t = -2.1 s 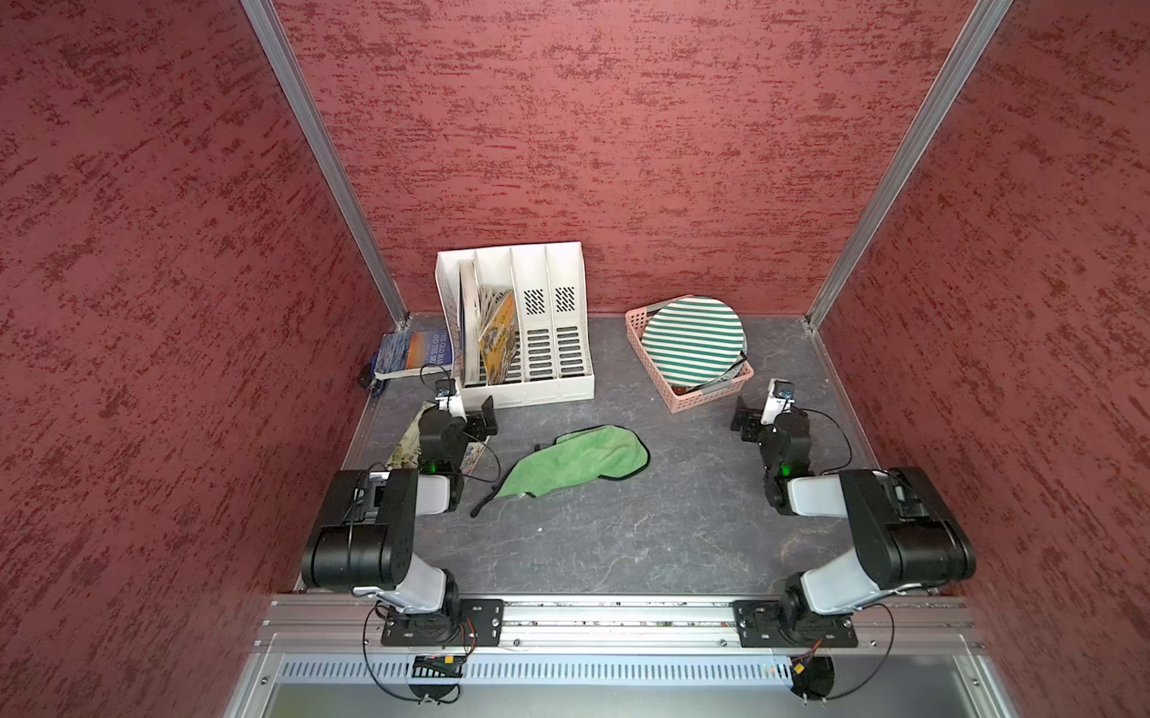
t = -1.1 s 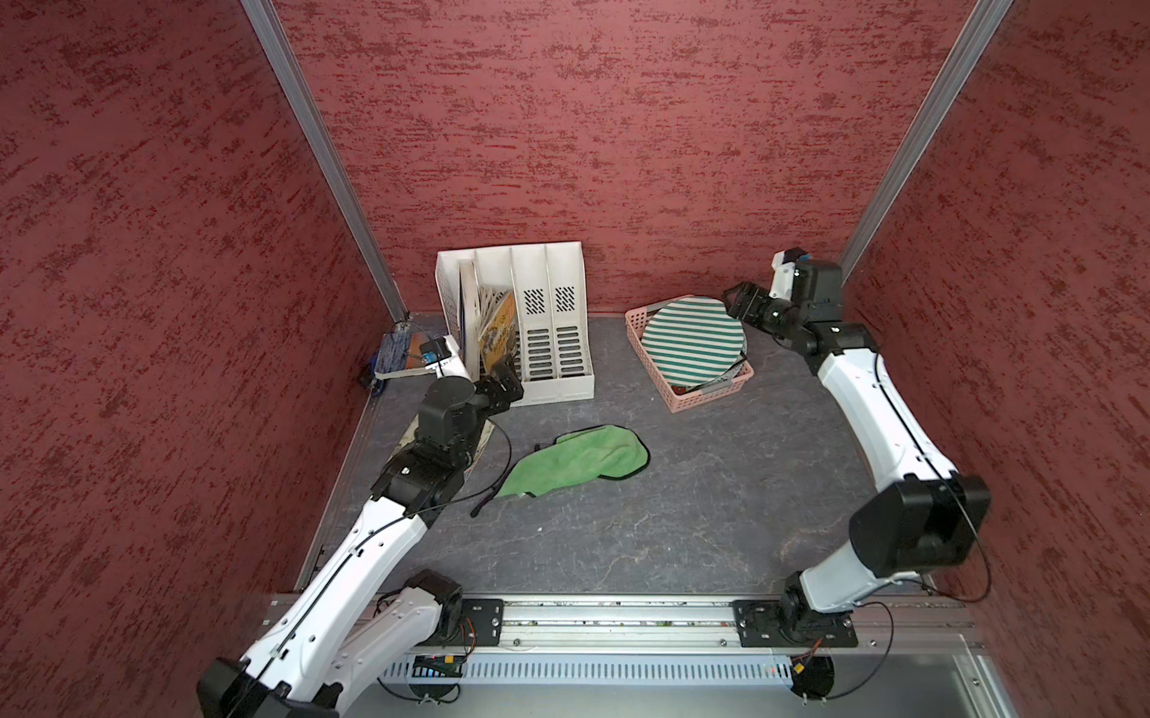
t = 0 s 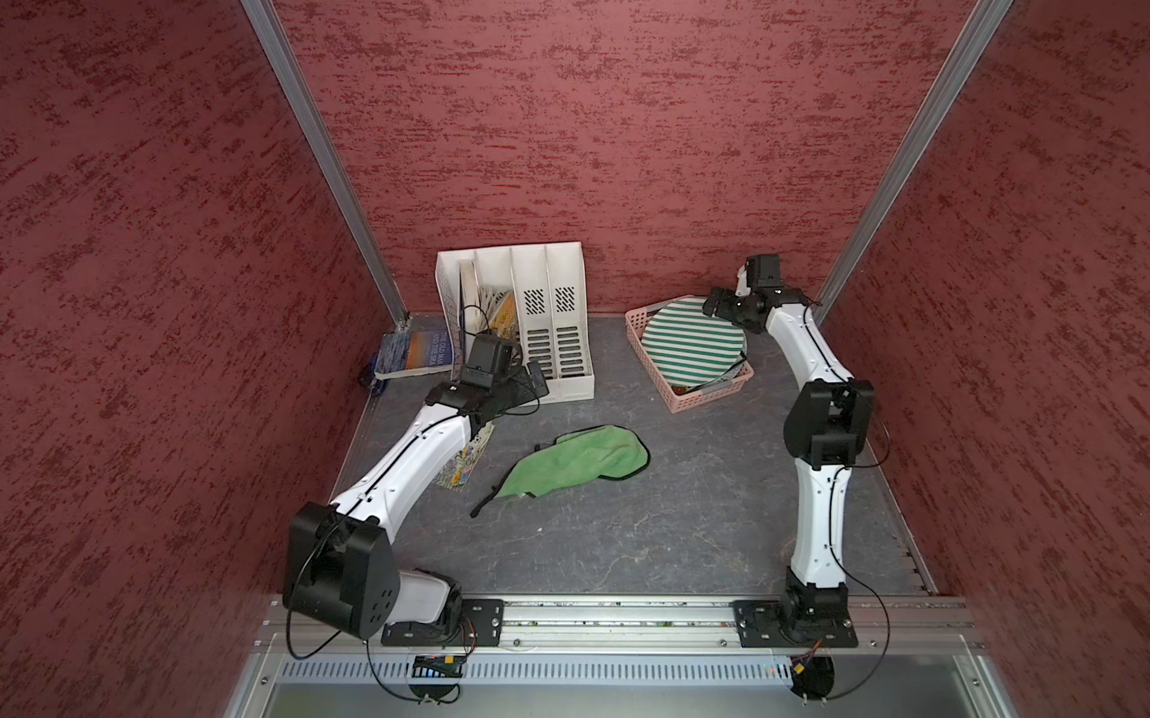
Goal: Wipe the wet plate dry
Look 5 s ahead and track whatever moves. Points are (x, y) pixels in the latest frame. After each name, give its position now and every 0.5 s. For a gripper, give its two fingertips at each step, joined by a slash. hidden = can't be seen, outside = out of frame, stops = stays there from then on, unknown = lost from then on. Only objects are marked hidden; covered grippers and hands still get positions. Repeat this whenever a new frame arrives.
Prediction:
green and white striped round plate: (694, 341) (694, 341) (694, 341) (694, 341) (693, 339) (687, 335) (697, 316) (723, 298) (731, 344) (731, 383) (708, 361)
green cloth with black trim: (575, 461) (575, 461) (575, 461) (575, 461) (575, 461) (575, 461) (575, 461) (575, 461) (577, 464) (582, 471) (660, 385)
robot's left gripper: (502, 393)/(543, 378) (505, 393)/(546, 378) (507, 393)/(547, 379) (512, 395)/(552, 380) (516, 396)/(556, 381) (517, 398)/(557, 382) (527, 396)/(566, 384) (552, 415)/(595, 417) (569, 459)/(609, 464) (591, 465)/(591, 465) (669, 361)/(672, 361)
robot's right gripper: (708, 306)/(742, 319) (706, 310)/(739, 323) (727, 285)/(757, 300) (717, 310)/(740, 322) (717, 308)/(738, 319) (709, 313)/(717, 319) (718, 291)/(720, 293) (757, 287)/(759, 289) (767, 327)/(770, 329) (768, 373)/(771, 374) (736, 356)/(736, 358)

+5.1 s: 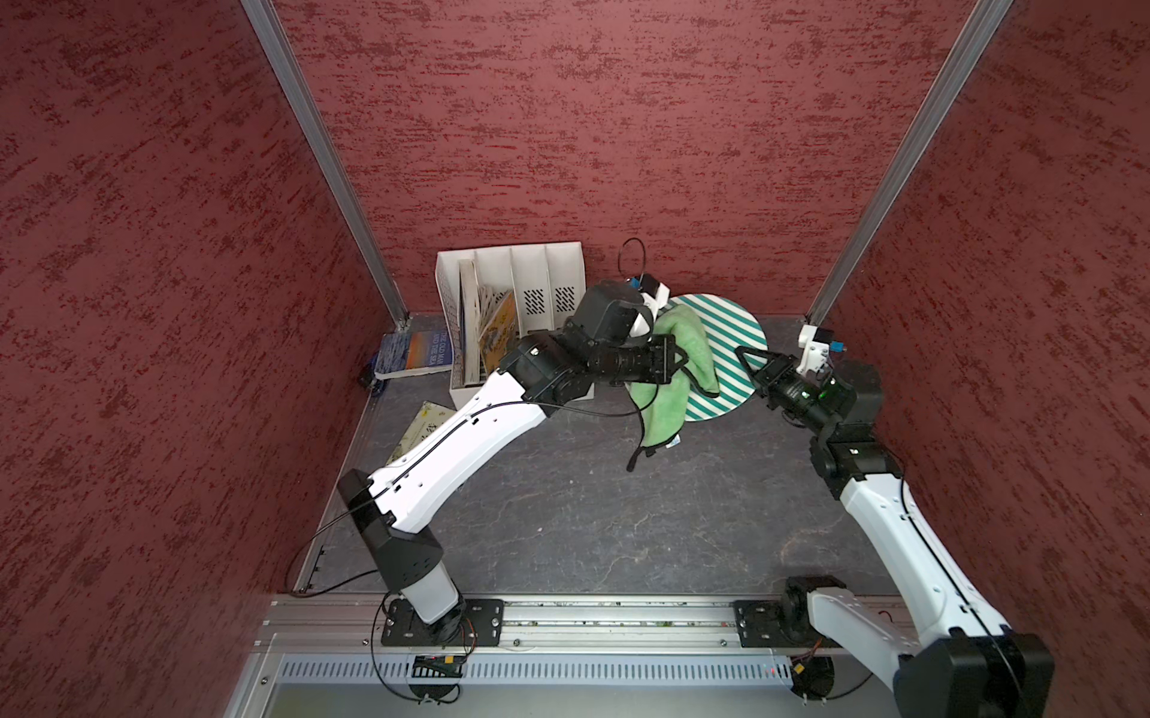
green and white striped round plate: (704, 357) (697, 345) (685, 342) (695, 312) (695, 299) (704, 275) (720, 226) (697, 203) (703, 169) (709, 159) (703, 186)
green cloth with black trim: (672, 372) (675, 347) (646, 324) (648, 332) (633, 324) (622, 310) (624, 285) hidden hidden (724, 321) (716, 314)
robot's left gripper: (683, 359)/(686, 359) (681, 355)/(683, 355) (688, 324)/(690, 323) (670, 319)/(673, 319) (642, 301)/(644, 301) (619, 311)/(621, 310) (635, 225)/(635, 224) (685, 193)/(685, 193) (684, 185)/(684, 183) (717, 223)/(716, 222) (697, 274)/(700, 274)
robot's right gripper: (735, 350)/(736, 352) (741, 332)/(741, 334) (718, 330)/(719, 331) (700, 319)/(701, 320) (670, 315)/(671, 316) (764, 270)/(764, 272) (771, 251)/(769, 254) (747, 220)/(744, 222) (776, 188)/(773, 189) (772, 147)/(769, 149) (743, 218)/(743, 220)

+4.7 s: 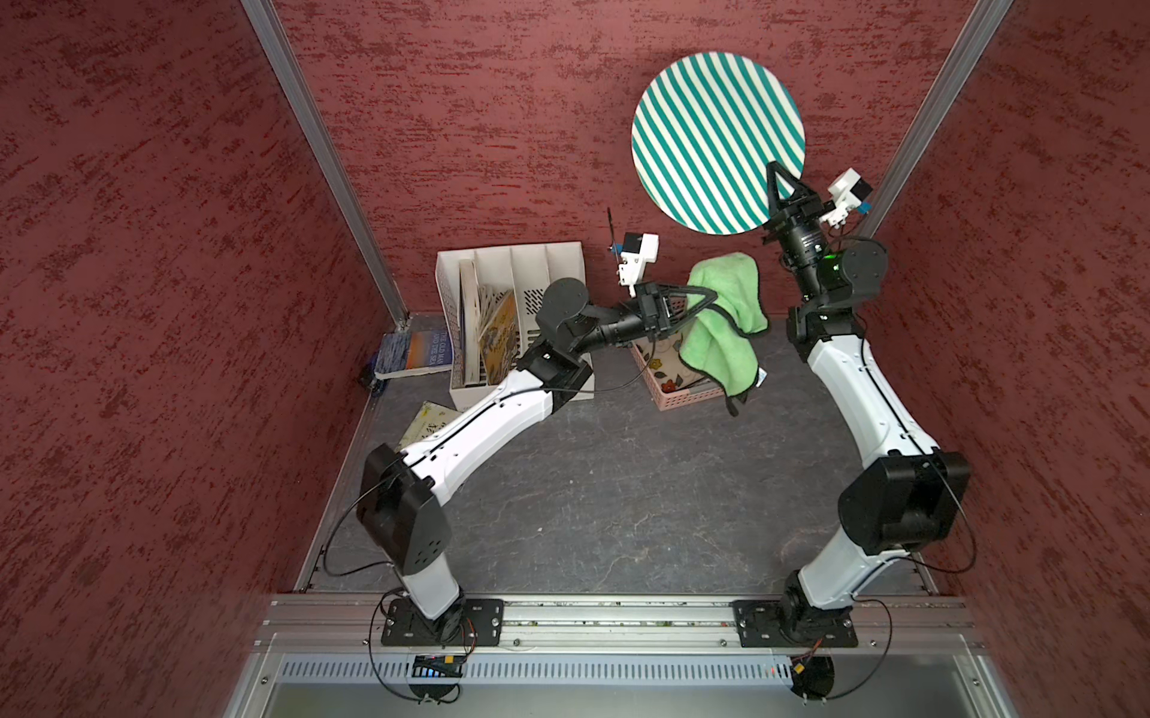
green and white striped round plate: (719, 144) (692, 214) (672, 267) (645, 315) (646, 284) (699, 229) (749, 185) (688, 190) (691, 182) (713, 148) (700, 189)
green cloth with black trim: (724, 321) (710, 308) (683, 302) (642, 277) (645, 260) (636, 243) (638, 213) hidden hidden (713, 253) (695, 290)
robot's left gripper: (713, 293)/(714, 293) (708, 251)/(711, 251) (662, 290)/(665, 290) (678, 274)/(680, 274) (642, 284)/(644, 283) (631, 245)/(633, 244) (641, 172)/(641, 171) (661, 152)/(660, 151) (673, 155)/(673, 153) (706, 172)/(706, 170) (703, 267)/(706, 267)
robot's right gripper: (773, 163)/(771, 166) (722, 231)/(722, 233) (728, 254)/(728, 256) (686, 300)/(686, 301) (691, 279)/(692, 281) (749, 219)/(750, 221) (795, 209)/(792, 212) (739, 217)/(736, 219) (782, 176)/(779, 178) (758, 166)/(756, 167) (763, 198)/(762, 200)

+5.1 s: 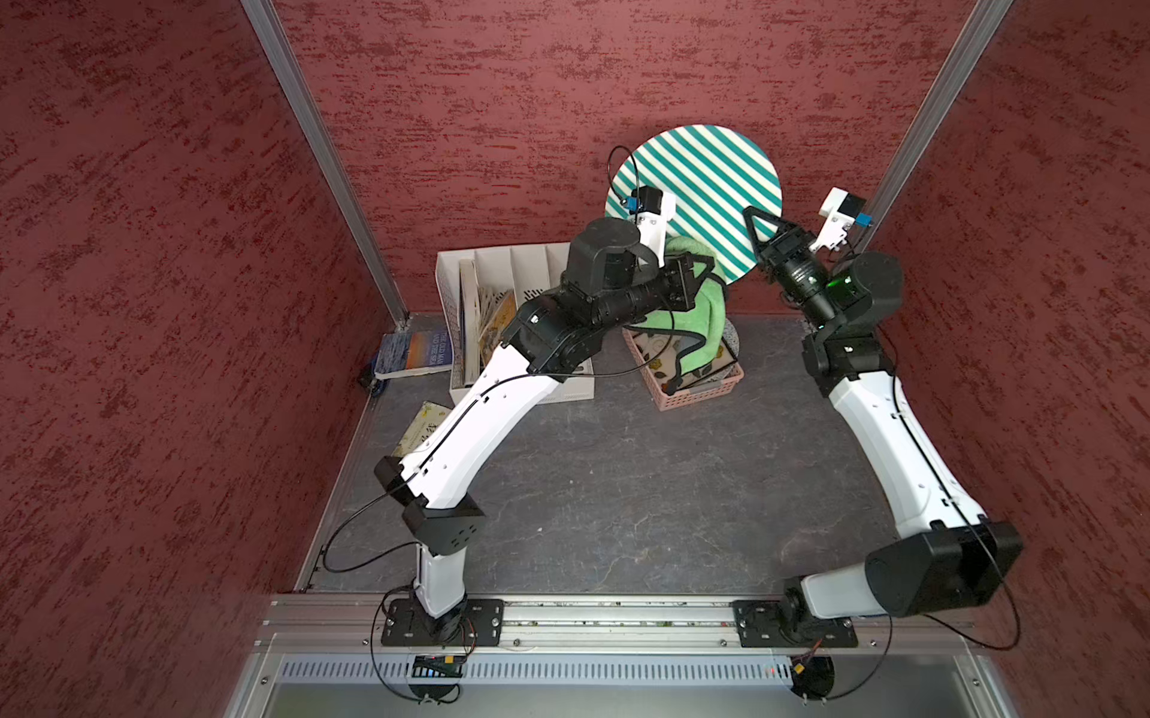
green and white striped round plate: (694, 208) (676, 256) (678, 301) (701, 337) (660, 436) (643, 466) (636, 479) stops
green cloth with black trim: (688, 303) (673, 291) (633, 267) (576, 262) (551, 324) (548, 336) (559, 346) (566, 347) stops
robot's left gripper: (707, 262)/(709, 261) (633, 239)/(636, 239) (690, 258)/(692, 258) (579, 259)/(581, 258) (547, 309)/(549, 308) (546, 314)/(548, 313) (555, 321)/(558, 320) (564, 320)/(567, 319) stops
robot's right gripper: (747, 210)/(747, 212) (716, 271)/(717, 272) (747, 256)/(748, 258) (740, 323)/(741, 325) (680, 410)/(681, 410) (669, 441)/(676, 443) (672, 428)/(698, 432) (692, 308)/(716, 315) (689, 328)/(716, 333) (696, 314)/(730, 321) (693, 331)/(722, 336)

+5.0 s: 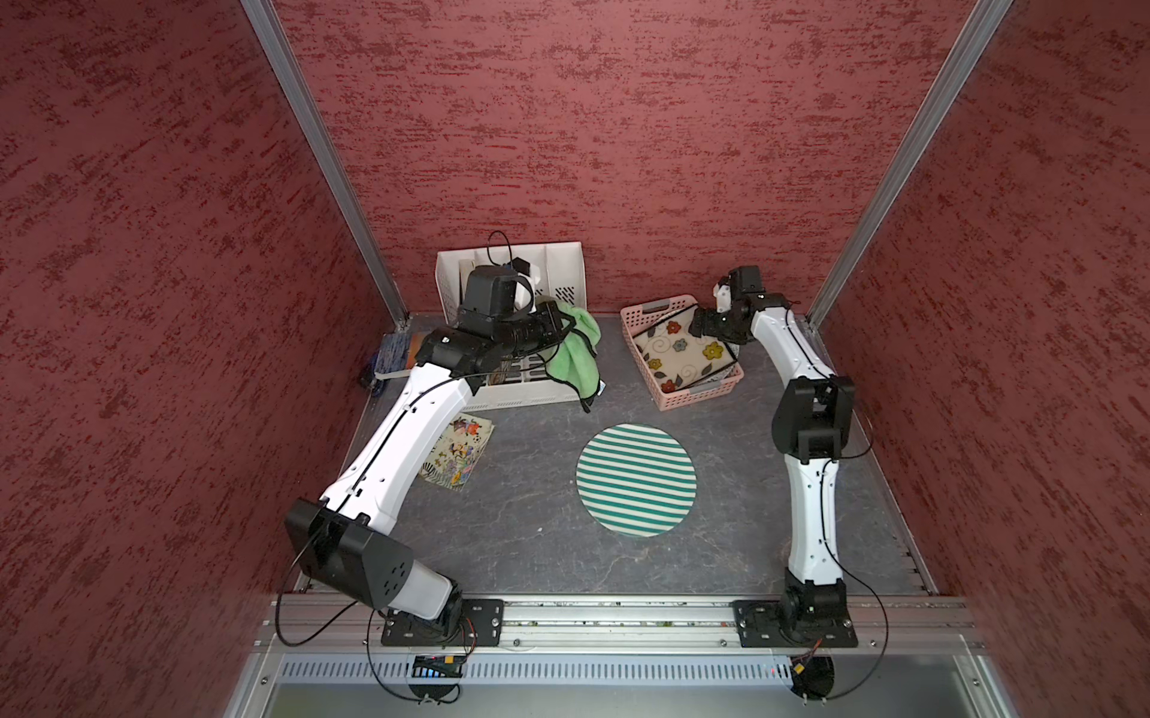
green cloth with black trim: (573, 348) (575, 346) (571, 354) (573, 355) (625, 307) (596, 308) (576, 312) (589, 321) (603, 299) (620, 275) (602, 226)
square floral plate: (685, 348) (658, 350) (641, 348) (636, 345) (652, 298) (631, 295) (611, 304) (602, 341) (617, 299) (629, 280) (694, 178)
pink plastic basket: (681, 352) (656, 354) (641, 354) stops
multicolored speckled round plate: (692, 345) (667, 348) (650, 350) stops
robot's left gripper: (571, 322)/(573, 321) (572, 319)/(574, 318) (569, 328)/(571, 327) (571, 328)/(573, 327) (626, 284)/(629, 283) (659, 317)/(661, 316) (584, 307)/(586, 306) (625, 310)/(626, 309) (597, 301)/(599, 300) (636, 280)/(638, 279) (594, 197)/(595, 195)
robot's right gripper: (693, 330)/(723, 336) (688, 339)/(693, 342) (664, 341)/(673, 346) (662, 340)/(665, 342) (678, 300)/(681, 303) (655, 295)/(656, 299) (636, 314)/(636, 317) (628, 343)/(630, 345) (641, 314)/(643, 317) (662, 284)/(664, 287) (732, 208)/(730, 212)

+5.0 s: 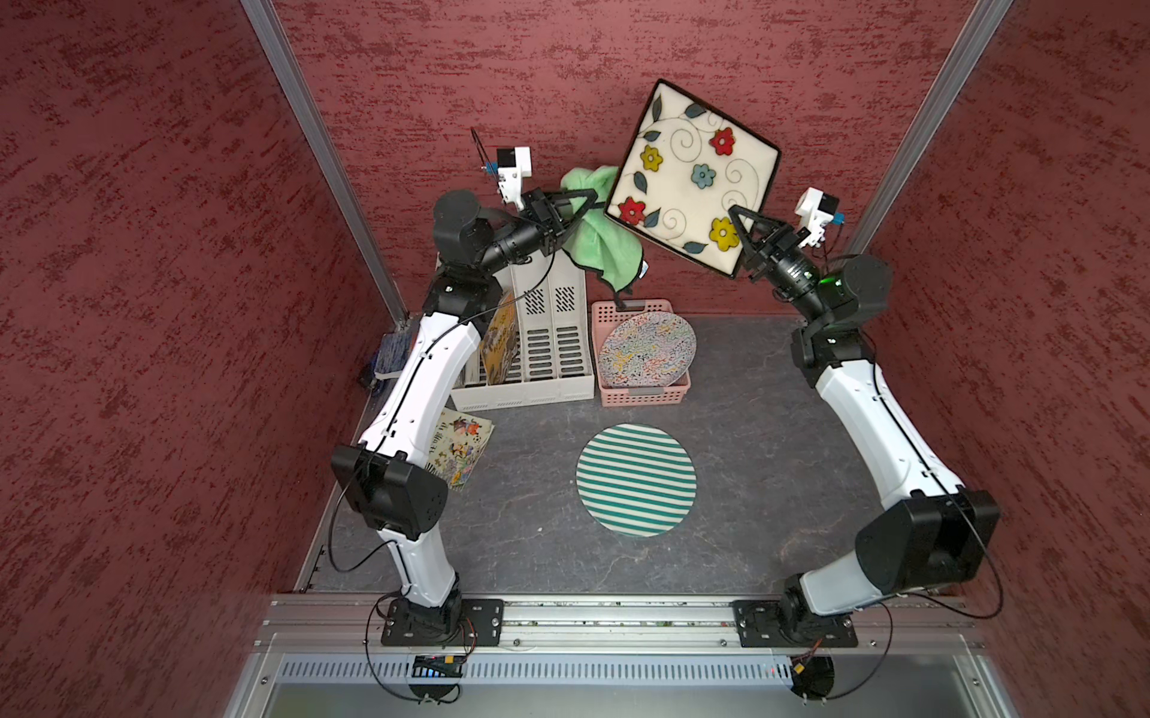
green cloth with black trim: (602, 226) (624, 149) (639, 193) (692, 219) (674, 291) (671, 283) (645, 272) (650, 285) (620, 254) (589, 217) (598, 154)
square floral plate: (694, 178) (665, 163) (656, 165) (649, 129) (690, 172) (610, 280) (617, 309) (629, 282) (644, 235) (722, 163) (665, 172)
robot's left gripper: (594, 197)/(595, 195) (625, 126)/(624, 124) (666, 168)/(666, 166) (683, 171)/(683, 169) (686, 268)/(687, 267) (671, 267)/(674, 267) (659, 246)/(662, 245) (620, 288)/(623, 288) (612, 252)/(614, 252) (591, 179)/(591, 178) (617, 123)/(615, 122)
robot's right gripper: (732, 208)/(730, 212) (699, 203)/(696, 206) (716, 169)/(713, 171) (699, 158)/(696, 160) (727, 191)/(726, 194) (654, 262)/(656, 265) (649, 307)/(651, 308) (677, 279)/(679, 282) (693, 238)/(694, 242) (760, 189)/(757, 193) (702, 204)/(698, 207)

